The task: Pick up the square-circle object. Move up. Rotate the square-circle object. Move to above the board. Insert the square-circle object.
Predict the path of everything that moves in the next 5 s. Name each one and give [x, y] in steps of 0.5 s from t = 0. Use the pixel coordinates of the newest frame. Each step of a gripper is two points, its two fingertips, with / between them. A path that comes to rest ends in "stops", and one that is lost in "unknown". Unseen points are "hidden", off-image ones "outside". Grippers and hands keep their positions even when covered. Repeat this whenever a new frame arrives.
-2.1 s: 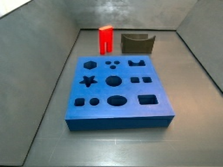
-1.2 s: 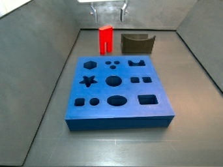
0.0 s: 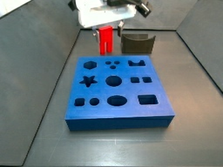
red square-circle peg: [106, 39] [109, 39] [109, 38] [108, 36] [105, 24] [101, 9] [97, 1] stops
gripper: [119, 37]/[101, 43] [115, 38]/[107, 41] [115, 38]/[106, 40] [113, 36]/[105, 38] [114, 24]/[105, 26] [107, 8]/[98, 10] outside outside outside outside outside

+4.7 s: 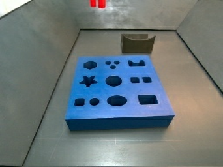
red square-circle peg: [97, 0] [97, 0] [97, 0] [98, 0] [97, 0] [97, 0] [97, 0] [97, 1] [97, 7] [96, 13] [96, 22]
gripper: outside outside outside outside outside outside outside outside outside [91, 6]/[102, 6] [93, 22]/[103, 22]

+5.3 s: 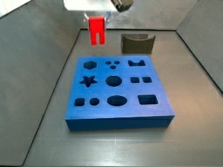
red square-circle peg: [97, 30] [98, 38] stops
gripper: [93, 30]/[103, 30] [88, 37]/[109, 37] [87, 25]/[109, 25] [86, 18]/[109, 16] [87, 19]/[108, 15] [89, 20]/[105, 14] [92, 21]/[102, 14] [96, 21]/[99, 13] [100, 21]/[95, 13] [104, 21]/[91, 14] [107, 19]/[89, 15]

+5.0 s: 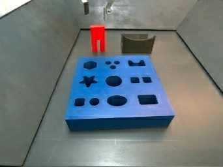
red square-circle peg: [98, 38] [98, 38] [98, 38] [98, 38] [98, 31] [99, 19] [100, 7] [101, 0] hidden hidden hidden
gripper: [107, 19]/[89, 15] [108, 18]/[87, 16] [108, 18]/[86, 18] [108, 30]/[86, 30] [103, 37]/[93, 37] [105, 23]/[95, 23] [107, 2]/[96, 3] outside outside outside outside

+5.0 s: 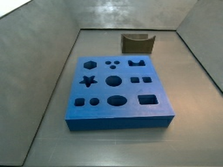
red square-circle peg: hidden [100, 5] [98, 27] [95, 61] [90, 80] [82, 84] [77, 89] [71, 94] [71, 96] [72, 98] [72, 100]
blue board with shaped holes: [117, 91] [117, 91] [117, 91] [117, 91] [117, 91] [116, 91] [110, 92] [104, 92] [103, 91] [103, 90] [102, 89]
gripper: outside outside [112, 29]/[90, 27] [108, 66]/[88, 64] [101, 82]/[83, 80] [92, 87]/[73, 85] [95, 88]/[77, 85] [80, 98]/[63, 96] [73, 102]/[57, 101] [83, 101]/[67, 100] [83, 101]/[67, 100]

